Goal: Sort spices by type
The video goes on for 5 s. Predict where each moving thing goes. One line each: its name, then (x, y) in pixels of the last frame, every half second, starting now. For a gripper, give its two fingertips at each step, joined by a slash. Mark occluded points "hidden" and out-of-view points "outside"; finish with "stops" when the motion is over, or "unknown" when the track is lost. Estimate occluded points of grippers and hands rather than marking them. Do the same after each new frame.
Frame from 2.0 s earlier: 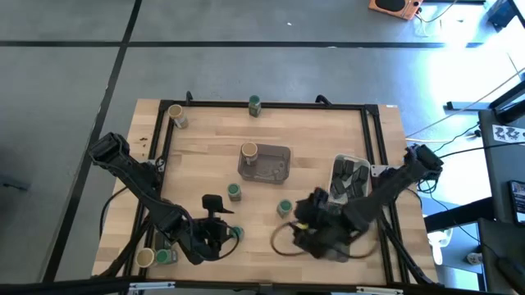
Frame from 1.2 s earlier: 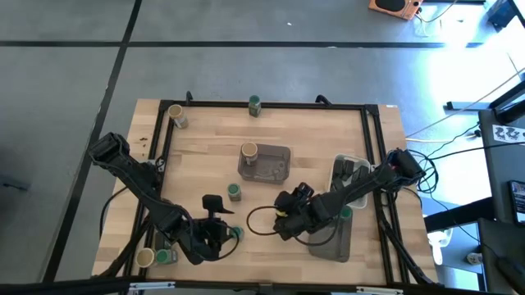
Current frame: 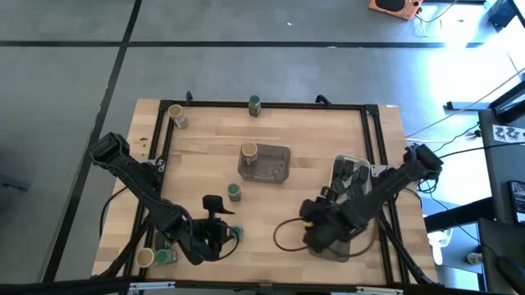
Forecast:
robot's left gripper: (234, 213)/(233, 235) (234, 213)/(233, 235) (235, 213)/(233, 235) (235, 213)/(233, 235) (235, 213)/(233, 235) (238, 200)/(239, 221) (232, 187)/(233, 206) (221, 182)/(223, 198) (224, 187)/(225, 201) (225, 185)/(226, 199) (228, 189)/(229, 203)
robot's right gripper: (305, 219)/(309, 208) (325, 221)/(329, 209) (320, 220)/(323, 209) (320, 218)/(324, 205) (322, 220)/(327, 202) (293, 217)/(301, 200) (289, 217)/(297, 201) stops

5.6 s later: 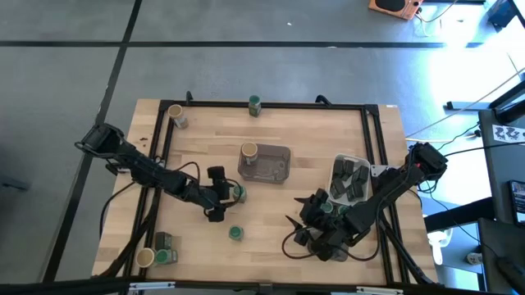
green-lidded spice jar: (239, 194) (241, 199) (244, 204) (244, 204) (246, 205) (246, 205) (246, 205) (252, 206) (283, 226) (314, 238) (324, 235)
robot's left gripper: (236, 187)/(236, 201) (241, 196)/(239, 210) (247, 197)/(246, 211) (249, 200)/(247, 210) (251, 201)/(250, 212) stops
robot's right gripper: (286, 216)/(294, 200) (286, 216)/(294, 200) (286, 216)/(294, 200) (281, 218)/(288, 201) (251, 215)/(256, 197) (241, 211)/(246, 194) (240, 208)/(243, 195) (245, 209)/(247, 197) (276, 231)/(277, 217) (311, 248)/(312, 234) (325, 240)/(328, 228)

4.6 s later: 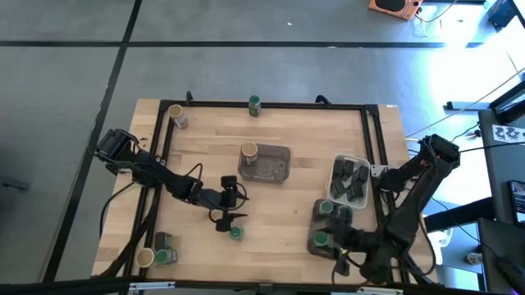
green-lidded spice jar: (320, 239) (325, 234) (329, 229) (326, 227) (318, 224) (318, 226) (319, 229) hidden hidden hidden hidden
green-lidded spice jar: (236, 234) (236, 234) (236, 234) (236, 234) (236, 234) (236, 234) (236, 234) (236, 234) (236, 234) (245, 234) (252, 234)
robot's left gripper: (249, 200)/(247, 215) (249, 200)/(248, 215) (249, 200)/(248, 215) (249, 200)/(248, 215) (249, 200)/(248, 215) (249, 200)/(248, 215) (249, 200)/(248, 214) (238, 201)/(236, 215) (227, 219)/(224, 233) (240, 221)/(238, 235) (246, 219)/(245, 233)
robot's right gripper: (316, 246)/(317, 232) (325, 238)/(328, 227) (325, 234)/(328, 223) (323, 231)/(326, 220) (312, 227)/(316, 216) (311, 230)/(316, 215) (306, 243)/(310, 225) (291, 244)/(293, 226) (265, 244)/(266, 227) (256, 246)/(256, 229) (250, 239)/(251, 221)

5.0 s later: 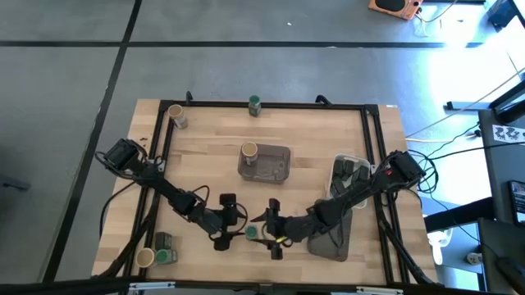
green-lidded spice jar: (252, 234) (251, 234) (251, 234) (251, 234) (252, 234) (276, 240) (307, 247) (331, 242) (338, 232) stops
robot's right gripper: (250, 239)/(251, 221) (245, 240)/(244, 222) (247, 239)/(247, 222) (249, 239)/(249, 222) (248, 240)/(248, 228) (263, 245)/(262, 232) (302, 253)/(303, 239) (332, 251)/(335, 239) (332, 234)/(337, 223) (332, 233)/(337, 221) (337, 236)/(345, 221)

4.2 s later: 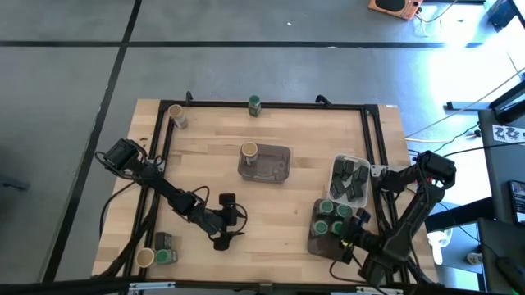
robot's left gripper: (246, 218)/(244, 233) (246, 218)/(244, 233) (246, 218)/(244, 233) (246, 218)/(244, 233) (246, 218)/(244, 233) (246, 218)/(244, 233) (246, 218)/(244, 233) (241, 233)/(234, 250) (223, 241)/(217, 259) (180, 252)/(180, 270) (166, 249)/(168, 267)
robot's right gripper: (332, 233)/(337, 223) (333, 235)/(340, 221) (332, 247)/(338, 230) (318, 249)/(320, 240) (312, 236)/(313, 231) (307, 234)/(309, 229) (286, 238)/(288, 233) (278, 227)/(280, 222) (276, 229)/(277, 224) (272, 219)/(274, 214) (271, 220)/(271, 215)

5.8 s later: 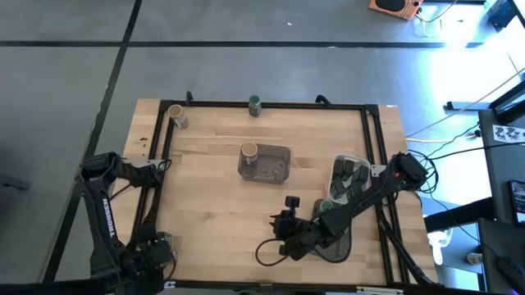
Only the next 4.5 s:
small dark green spice box: (163, 242) (163, 242) (164, 239) (169, 235) hidden hidden (172, 234) stops
robot's left gripper: (163, 247)/(166, 264) (163, 244)/(167, 260) (166, 243)/(169, 259) (168, 247)/(170, 259) (176, 244)/(178, 256) (206, 231)/(206, 243) (241, 222)/(239, 234) (259, 223)/(257, 235) stops
robot's right gripper: (270, 222)/(271, 216) (270, 222)/(270, 217) (269, 222)/(270, 217) (269, 222)/(269, 217) (269, 222)/(269, 217) (268, 225)/(268, 220) (286, 233)/(286, 228) (295, 227)/(296, 222) stops

